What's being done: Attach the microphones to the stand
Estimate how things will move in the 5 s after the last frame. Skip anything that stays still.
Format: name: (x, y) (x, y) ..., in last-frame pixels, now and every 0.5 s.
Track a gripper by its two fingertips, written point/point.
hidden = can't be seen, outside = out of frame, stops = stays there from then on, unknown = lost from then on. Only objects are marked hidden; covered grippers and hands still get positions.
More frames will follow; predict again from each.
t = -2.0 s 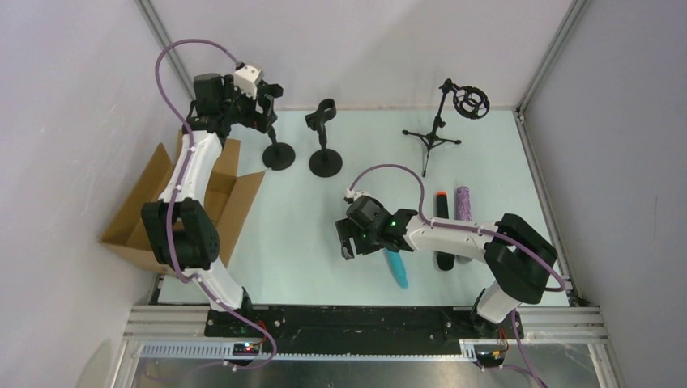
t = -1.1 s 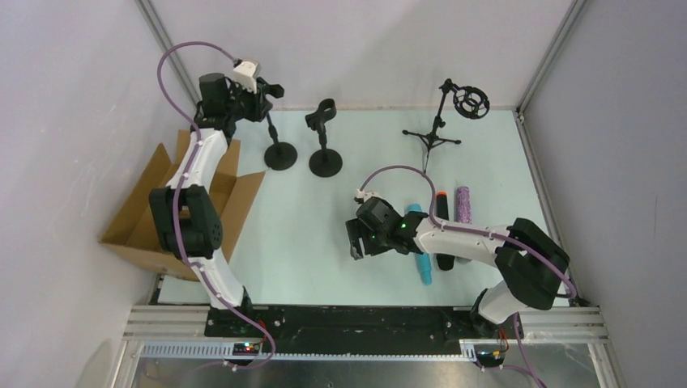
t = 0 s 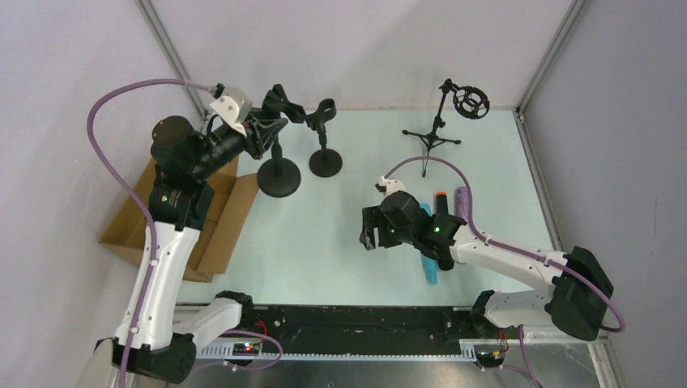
black round-base stand with spring clip: (279, 151) (306, 191) (327, 213) (330, 221) (335, 226) stops
robot's left gripper: (279, 111)/(287, 118) (305, 156)/(310, 162) (320, 173)/(326, 178) (326, 186)/(331, 190) (313, 180)/(335, 203) (315, 200)/(326, 237) (328, 173)/(333, 213) (339, 179)/(336, 218) (338, 180)/(333, 218) (323, 171)/(323, 213) (317, 176)/(319, 217)
robot's right gripper: (361, 239)/(384, 233) (365, 234)/(388, 229) (369, 237)/(392, 232) (365, 234)/(387, 230) (363, 238)/(385, 234) (363, 239)/(385, 235) (371, 235)/(395, 232) (394, 226)/(421, 225) (453, 210)/(479, 222) (457, 202)/(478, 222) (457, 203)/(477, 225)

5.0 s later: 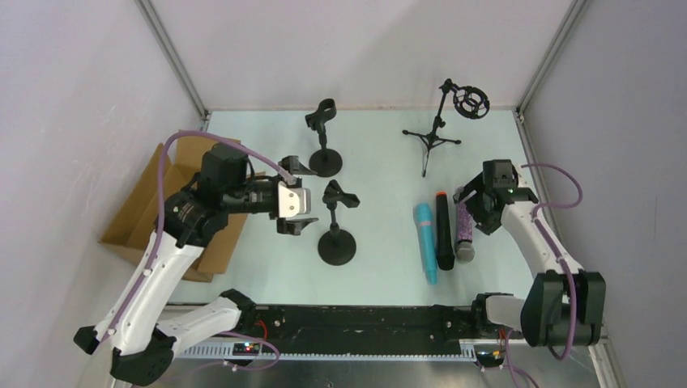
purple glitter microphone: (464, 225) (465, 225) (470, 226) (488, 226) (506, 225) (515, 225) (520, 225) (521, 225) (521, 224) (497, 227) (463, 230)
robot's left gripper: (317, 176)/(319, 217) (314, 180)/(316, 222) (313, 184)/(314, 225) (311, 184)/(313, 226) (312, 188)/(313, 229) (312, 188)/(314, 229) (310, 190)/(312, 231) (311, 184)/(313, 225) (315, 171)/(319, 214) (312, 170)/(317, 214) (306, 168)/(312, 213)
robot's right gripper: (457, 202)/(476, 224) (458, 206)/(462, 235) (465, 210)/(462, 240) (490, 218)/(481, 246) (465, 156)/(476, 185) (506, 195)/(524, 219) (509, 203)/(528, 227) (465, 191)/(490, 210) (530, 203)/(551, 225) (511, 210)/(535, 227) (488, 196)/(515, 214)

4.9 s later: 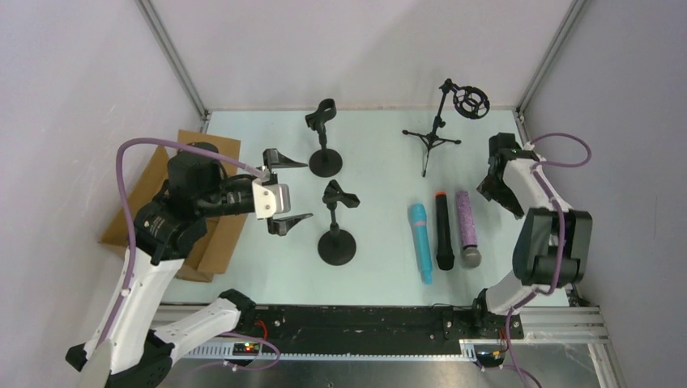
purple glitter microphone: (467, 229) (454, 233) (444, 239) (429, 227) (414, 215) (398, 234) (391, 245) (392, 239) (383, 174) (335, 59) (349, 75)
blue microphone: (422, 243) (410, 244) (397, 245) (384, 248) (370, 251) stops
black microphone with orange end: (443, 232) (434, 231) (423, 228) (411, 225) (398, 222) stops
robot's left gripper: (308, 167)/(313, 213) (307, 167)/(313, 212) (306, 166)/(312, 211) (306, 161)/(312, 208) (325, 189)/(321, 235) (357, 204)/(342, 222) (375, 183)/(363, 202) (367, 184)/(363, 191) (357, 155)/(360, 170) (312, 98)/(328, 112) (330, 115)/(343, 130)
robot's right gripper: (491, 200)/(518, 217) (455, 202)/(484, 213) (439, 234)/(464, 240) (442, 236)/(452, 238) (416, 200)/(427, 201) (387, 238)/(394, 238) (378, 245)/(382, 244) (373, 239)/(377, 239) (429, 128)/(439, 129) (435, 133)/(447, 122) (355, 116)/(372, 86)

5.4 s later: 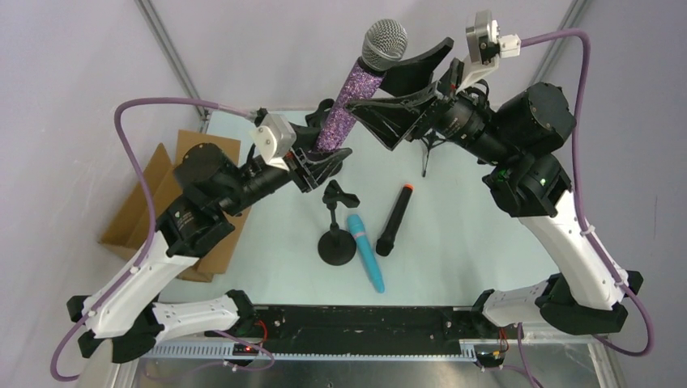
purple glitter microphone: (360, 86) (356, 104) (385, 148) (406, 155) (401, 158) (397, 159) (395, 159) (393, 160) (392, 159) (386, 166) (377, 172)
robot's left gripper: (339, 132)/(350, 147) (332, 126)/(356, 164) (304, 149)/(326, 185) (330, 170)/(332, 207) (335, 176)/(332, 213) (339, 172)/(334, 207) (338, 186)/(333, 211) (339, 185)/(333, 211) (336, 196)/(334, 203) (329, 198)/(328, 206) (331, 186)/(332, 194)
robot's right gripper: (346, 101)/(361, 71) (341, 101)/(349, 85) (375, 143)/(386, 131) (396, 149)/(408, 139) (390, 151)/(402, 142) (387, 152)/(399, 143) (386, 152)/(398, 143) (383, 153)/(394, 145) (386, 150)/(397, 142) (376, 163)/(389, 156) (370, 157)/(383, 151)

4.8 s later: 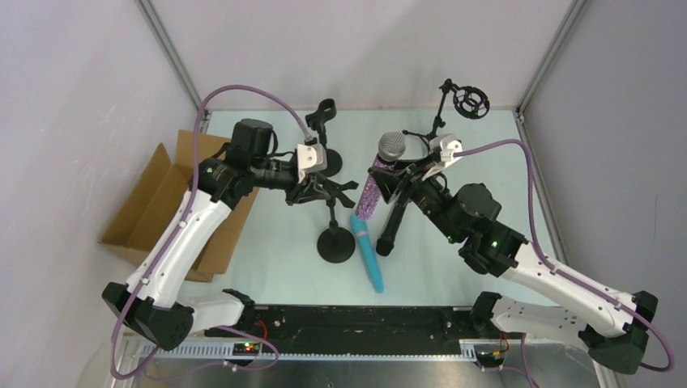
black round-base stand with spring clip: (336, 225) (336, 225) (336, 225) (336, 225) (336, 225) (336, 225) (318, 228) (295, 225) (273, 213) (261, 204) (259, 211)
purple glitter microphone: (379, 175) (374, 168) (370, 167) (366, 169) (365, 170) (364, 167) (336, 162) (307, 155) (288, 146) (277, 145) (268, 148)
robot's left gripper: (330, 187)/(331, 195) (331, 184)/(332, 193) (331, 184)/(333, 193) (331, 183)/(333, 193) (328, 171)/(336, 204) (332, 172)/(336, 210) (312, 161)/(322, 202) (291, 155)/(309, 190) (272, 134)/(295, 166) (266, 134)/(289, 164) (261, 135)/(285, 164)
robot's right gripper: (371, 167)/(384, 160) (366, 151)/(380, 146) (360, 165)/(373, 160) (359, 161)/(373, 157) (358, 162)/(371, 158) (357, 157)/(370, 154) (327, 154)/(340, 150) (296, 144)/(309, 140) (276, 136)/(288, 132) (273, 140)/(284, 135) (265, 146)/(287, 136)

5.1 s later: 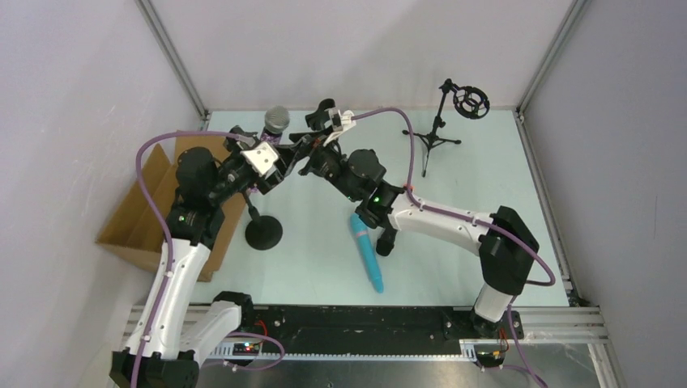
black round-base stand with ring holder: (324, 141) (324, 141) (324, 141) (325, 141) (325, 138) (325, 135) (343, 163) (334, 202) (332, 228) (339, 240) (338, 244)
robot's left gripper: (258, 134)/(283, 163) (251, 133)/(278, 161) (233, 125)/(268, 151) (201, 133)/(247, 158) (216, 141)/(257, 169) (217, 143)/(258, 171) (229, 150)/(267, 182) (253, 166)/(282, 204) (273, 185)/(293, 226) (292, 194)/(306, 235) (291, 189)/(306, 229)
robot's right gripper: (264, 147)/(288, 136) (280, 151)/(304, 139) (330, 137)/(355, 133) (309, 119)/(335, 121) (309, 109)/(335, 116) (312, 112)/(322, 116) (326, 140)/(338, 143) (315, 185)/(326, 187) (324, 200)/(335, 204) (329, 210)/(342, 217) (344, 192)/(367, 201)

